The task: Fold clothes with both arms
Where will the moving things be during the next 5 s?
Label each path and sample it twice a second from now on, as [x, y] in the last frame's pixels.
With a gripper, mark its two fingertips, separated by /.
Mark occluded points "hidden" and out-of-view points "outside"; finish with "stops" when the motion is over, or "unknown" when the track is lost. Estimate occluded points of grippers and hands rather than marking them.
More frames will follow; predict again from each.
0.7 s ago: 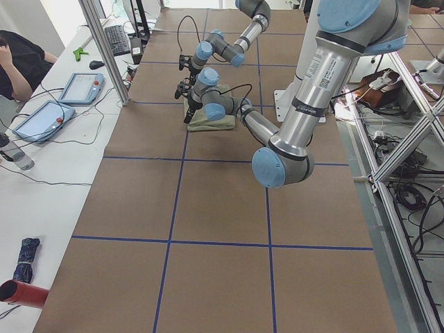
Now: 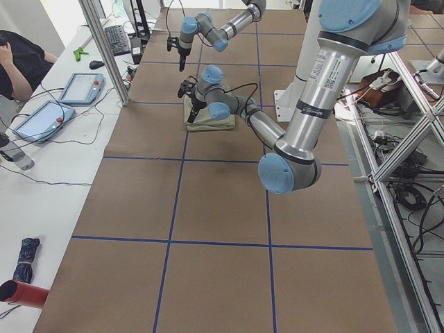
robot's left gripper: [189, 122]/[196, 109] [183, 139]/[195, 127] [177, 183]/[192, 168] [195, 231]/[205, 208] [211, 239]/[219, 215] [210, 239]/[218, 215] [210, 240]/[218, 216] [211, 240]/[218, 216] [211, 241]/[218, 216] stops
robot's right gripper: [181, 72]/[182, 61] [192, 44]/[191, 34] [209, 18]/[206, 11] [230, 12]/[229, 5] [235, 12]/[234, 6] stops

